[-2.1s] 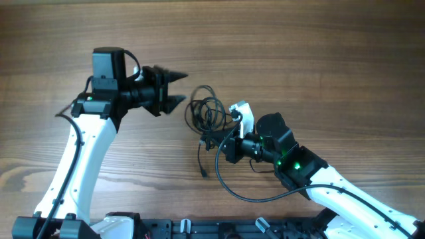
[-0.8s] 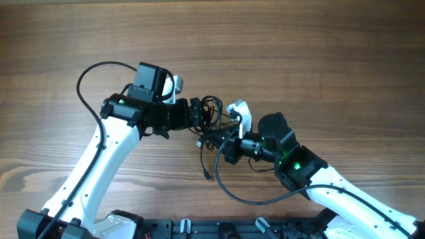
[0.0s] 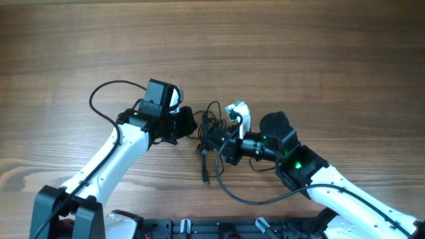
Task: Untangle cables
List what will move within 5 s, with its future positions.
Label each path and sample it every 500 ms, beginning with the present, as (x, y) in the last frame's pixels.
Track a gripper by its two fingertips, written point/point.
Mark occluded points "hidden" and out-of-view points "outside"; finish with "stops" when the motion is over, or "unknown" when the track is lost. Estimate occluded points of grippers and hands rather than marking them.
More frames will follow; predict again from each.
long thin black cable: (211, 127) (210, 124) (230, 122) (228, 122) (226, 123) (224, 123) (221, 122) (202, 121) (188, 119) (185, 117) (184, 119)
thick black USB cable: (210, 135) (205, 134) (220, 133) (219, 133) (218, 132) (217, 131) (216, 130) (201, 127) (191, 124) (189, 123) (187, 125)
thin black cable: (211, 133) (208, 133) (222, 133) (222, 133) (220, 132) (219, 131) (218, 130) (200, 129) (188, 125) (185, 123) (184, 125)
robot's left gripper: (195, 125)/(195, 125) (150, 100)/(150, 100) (143, 102)/(145, 99) (194, 110)/(219, 105) (219, 129)/(221, 129) (198, 120)/(198, 120) (197, 119)/(197, 119) (183, 121)/(183, 121) (163, 87)/(163, 87) (175, 94)/(175, 94) (169, 108)/(169, 108)
robot's right gripper: (205, 136)/(206, 136) (241, 127)/(241, 127) (254, 116)/(255, 116) (251, 119)/(251, 119) (248, 121)/(250, 121) (247, 131)/(259, 132) (227, 114)/(241, 112) (245, 102)/(246, 102) (283, 96)/(284, 97) (218, 118)/(231, 113) (203, 115)/(214, 113)

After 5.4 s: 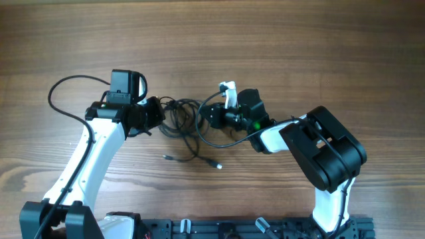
long thin black cable: (183, 120) (195, 111) (202, 97) (213, 102) (229, 111) (242, 108) (220, 115) (226, 127) (231, 132) (232, 133) (229, 136)
thick black USB cable: (186, 125) (210, 119) (224, 107) (230, 114) (237, 132) (239, 130) (211, 121) (205, 119) stops
thin black cable: (183, 126) (200, 122) (214, 111) (222, 114) (228, 129) (234, 127) (199, 114) (195, 110) stops
robot's left gripper: (159, 116)/(159, 116) (143, 126)/(143, 126) (140, 97)/(140, 97) (148, 87)/(148, 87) (210, 108)/(211, 108) (214, 123)/(214, 123) (144, 100)/(149, 94) (153, 118)/(171, 98) (163, 118)/(184, 98) (158, 122)/(174, 99) (158, 122)/(174, 100)
robot's right gripper: (198, 109)/(198, 109) (233, 68)/(233, 68) (270, 85)/(270, 85) (258, 88)/(258, 87) (219, 87)/(220, 87) (253, 48)/(254, 47) (264, 89)/(289, 91) (229, 88)/(256, 84) (211, 85)/(230, 76) (202, 91)/(210, 84) (202, 89)/(212, 82)

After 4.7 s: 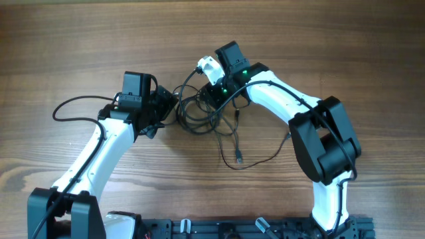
long thin black cable: (231, 133) (228, 137) (225, 140) (225, 140) (227, 140) (231, 140) (234, 145) (235, 147) (230, 140) (209, 109) (210, 114)
thick black USB cable: (205, 119) (205, 119) (205, 119) (205, 119) (206, 115) (213, 102) (223, 107) (223, 112) (211, 103) (182, 80) (178, 93)
thin black cable: (198, 110) (198, 110) (200, 109) (201, 109) (203, 105) (209, 98) (222, 107) (224, 115) (211, 105) (179, 74) (180, 80)
robot's left gripper: (158, 122)/(174, 99) (161, 124)/(179, 102) (164, 122)/(182, 100) (164, 122)/(182, 99) (163, 124)/(182, 101) (164, 123)/(183, 100) (177, 101)/(199, 94) (184, 80)/(207, 96) (202, 79)/(202, 79) (172, 52)/(172, 52) (174, 51)/(174, 51)
robot's right gripper: (202, 97)/(207, 91) (201, 88)/(215, 77) (212, 89)/(218, 85) (217, 91)/(223, 88) (223, 92)/(224, 92) (225, 42)/(226, 42) (225, 58)/(225, 58) (215, 65)/(216, 65) (214, 73)/(216, 72) (210, 99)/(236, 90) (194, 79)/(217, 84)

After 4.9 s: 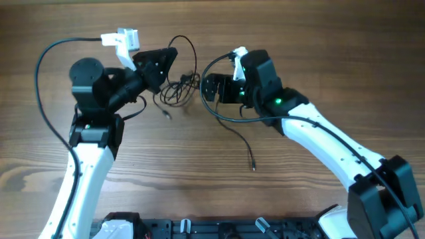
long thin black cable: (212, 112) (201, 126) (244, 129) (248, 129) (248, 129) (247, 129) (247, 131) (247, 131) (259, 115) (281, 106) (294, 104)
thick black USB cable: (180, 88) (173, 116) (232, 106) (232, 106) (232, 106) (232, 106) (233, 106) (234, 106) (230, 111) (200, 113) (162, 106)
thin black cable: (180, 76) (179, 96) (198, 96) (204, 97) (205, 97) (205, 97) (205, 97) (206, 97) (209, 104) (202, 109) (178, 113)
robot's left gripper: (175, 51)/(175, 51) (168, 50)/(168, 50) (98, 49)/(98, 49) (109, 69)/(112, 65) (171, 84)/(191, 76) (192, 94)/(216, 89) (211, 104)/(236, 117) (222, 109)/(239, 124) (192, 118)/(192, 118) (154, 119)/(154, 119) (98, 132)/(98, 132)
robot's right gripper: (198, 83)/(224, 85) (189, 99)/(199, 103) (265, 91)/(282, 100) (269, 83)/(290, 86) (253, 92)/(269, 93) (251, 103)/(253, 103) (254, 102)/(254, 102) (253, 104)/(253, 104) (292, 91)/(292, 91) (368, 89)/(369, 89) (393, 96)/(393, 96)

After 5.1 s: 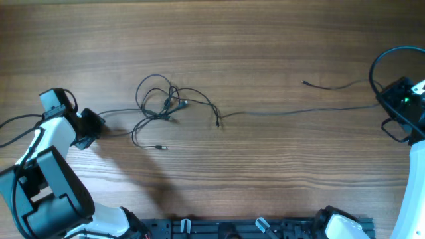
long thin black cable: (296, 104) (307, 65) (353, 49) (398, 63) (410, 74) (407, 83) (408, 114) (396, 145) (400, 131) (402, 126) (404, 125)
thick black USB cable: (154, 105) (166, 103) (171, 102) stops
thin black cable: (172, 114) (181, 106) (177, 109) (183, 112) stops
robot's left gripper: (101, 128)/(101, 128) (148, 108)/(148, 107) (154, 112)/(154, 112) (149, 112)/(150, 112) (149, 113)/(150, 112) (148, 113)/(151, 112) (147, 115)/(152, 113) (146, 116)/(153, 113) (146, 116)/(153, 113) stops
robot's right gripper: (387, 94)/(387, 94) (389, 12)/(389, 12) outside outside outside (417, 74)/outside outside outside outside outside (409, 82)/(404, 114)

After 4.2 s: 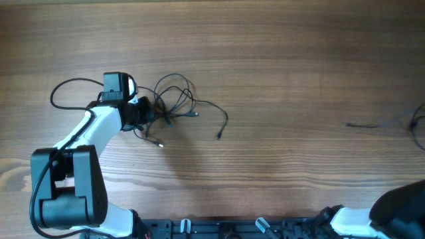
thick black USB cable: (171, 102) (171, 102) (171, 102) (174, 102) (187, 103) (200, 104) (209, 107) (211, 115) (209, 117) stops
thin black cable: (183, 112) (183, 112) (183, 112) (185, 112) (198, 113) (211, 115) (219, 119) (220, 128) (213, 131) stops
robot's left gripper: (146, 116)/(153, 113) (146, 118)/(153, 115) (146, 119)/(154, 115) (145, 119)/(154, 115) (172, 103)/(172, 103) (219, 105)/(219, 105) (242, 95)/(244, 96) (190, 114)/(219, 108) (132, 140)/(163, 124) (145, 132)/(174, 114) (141, 148)/(169, 130)
robot's right gripper: outside (418, 97)/outside (416, 63)/(408, 96) outside (383, 54)/(399, 84) (296, 53)/(321, 73) (307, 71)/(333, 95) (294, 88)/(321, 109) (246, 92)/(273, 101) (224, 106)/(241, 108) (220, 105)/(229, 106)

